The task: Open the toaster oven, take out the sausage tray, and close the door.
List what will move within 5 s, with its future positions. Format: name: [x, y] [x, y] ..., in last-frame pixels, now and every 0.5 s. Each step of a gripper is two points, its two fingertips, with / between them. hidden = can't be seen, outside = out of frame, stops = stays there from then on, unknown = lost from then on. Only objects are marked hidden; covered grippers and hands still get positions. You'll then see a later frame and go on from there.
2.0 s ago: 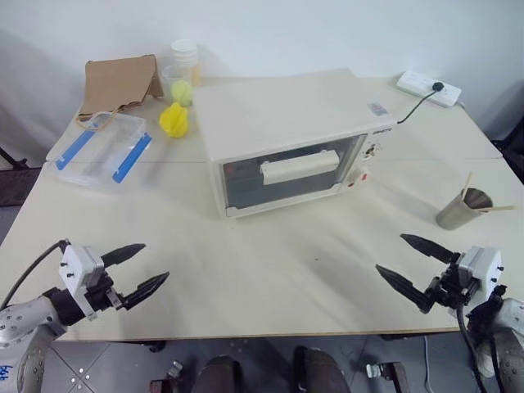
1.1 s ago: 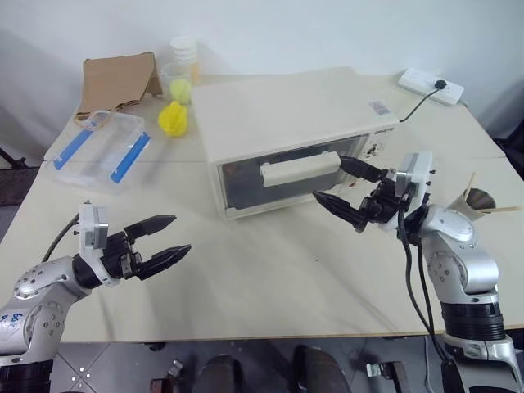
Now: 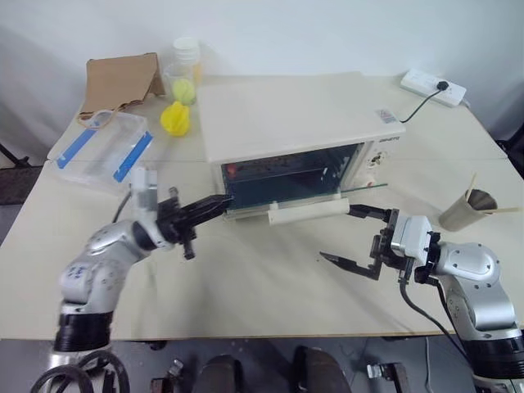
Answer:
white toaster oven: [296, 140] [304, 138] [287, 139] [290, 138] [285, 139] [281, 138] [281, 138] [278, 136] stops
glass oven door with white handle: [299, 201] [302, 230] [288, 237] [290, 237] [286, 238] [284, 238] [283, 238] [276, 233] stops
metal baking tray: [281, 159] [288, 158] [273, 158] [276, 158] [272, 158] [269, 158] [268, 157] [264, 155] stops
red sausage: [231, 160] [237, 160] [224, 160] [226, 160] [222, 161] [219, 161] hidden hidden [214, 156] stops
left gripper: [229, 196]/[233, 198] [251, 224]/[254, 228] [255, 241]/[258, 243] [214, 207]/[230, 235] [216, 201]/[232, 227] [224, 192]/[238, 218] [232, 160]/[246, 190] [227, 159]/[241, 184] [212, 173]/[228, 196] [205, 192]/[219, 214] [207, 178]/[222, 200]
right gripper: [343, 209]/[319, 252] [395, 242]/[373, 278] [384, 196]/[358, 237] [308, 152]/[290, 184] [298, 157]/[291, 176] [287, 165]/[287, 169] [288, 164]/[288, 168] [285, 180]/[284, 185] [295, 159]/[293, 180] [282, 157]/[282, 162] [279, 159]/[280, 163]

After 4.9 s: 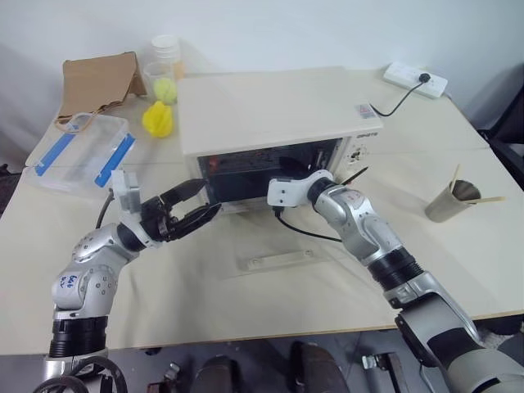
metal baking tray: [262, 153] [259, 154] [261, 176] [270, 200] [276, 218] [271, 217] [268, 215] [267, 214] [264, 213] [238, 229] [193, 244]
red sausage: [212, 154] [210, 156] [212, 178] [219, 203] [224, 222] [219, 222] [217, 219] [229, 216] [231, 215] [204, 234] [165, 252]
left gripper: [206, 181]/[222, 204] [209, 165]/[223, 187] [204, 176]/[217, 198] [194, 189]/[206, 207] [193, 204]/[200, 216] [201, 212]/[203, 220] [211, 215]/[210, 222] [225, 215]/[223, 222] [226, 217]/[225, 222] [198, 235]/[198, 240] [158, 256]/[159, 260]
right gripper: [279, 158]/[280, 163] [278, 161]/[278, 165] [283, 186]/[284, 191] [293, 213]/[294, 218] [299, 229]/[301, 234] [296, 228]/[298, 233] [294, 224]/[296, 229] [293, 223]/[294, 227] [291, 224]/[293, 231] [313, 218]/[306, 246] [347, 214]/[331, 248]

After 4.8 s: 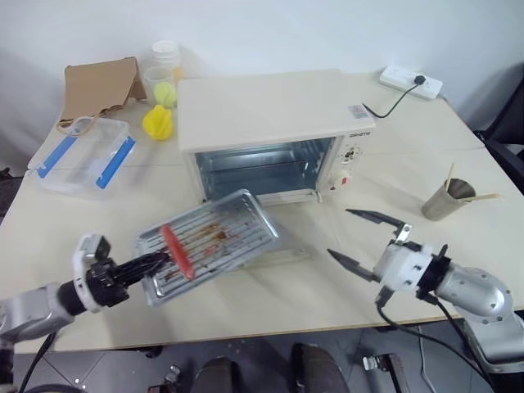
white toaster oven: [273, 137] [272, 137] [272, 138] [272, 138] [273, 138] [274, 137] [279, 137] [286, 137] [298, 138] [320, 141] [331, 142]
glass oven door with white handle: [269, 233] [269, 233] [269, 233] [269, 233] [271, 223] [271, 194] [270, 174] [278, 173] [288, 172] [308, 173] [319, 174]
metal baking tray: [207, 246] [172, 240] [138, 234] [110, 227] [110, 224] [112, 234] [124, 271] [192, 275] [263, 270] [303, 261] [316, 260]
red sausage: [178, 251] [147, 253] [116, 255] [92, 255] [94, 250] [94, 260] [97, 290] [162, 282] [231, 268] [277, 257] [301, 255]
left gripper: [169, 255]/[170, 260] [141, 258]/[143, 262] [113, 260]/[115, 264] [91, 261]/[94, 264] [93, 256]/[96, 259] [93, 266]/[96, 269] [94, 297]/[98, 300] [156, 287]/[157, 291] [223, 270]/[223, 274] [263, 255]/[262, 259] [279, 252]/[277, 257]
right gripper: [345, 210]/[327, 249] [349, 220]/[338, 247] [354, 231]/[349, 245] [352, 241]/[353, 244] [333, 228]/[333, 231] [331, 193]/[330, 199] [339, 204]/[333, 233] [366, 232]/[354, 272] [392, 252]/[375, 296] [404, 261]/[383, 305] [408, 266]/[386, 309]

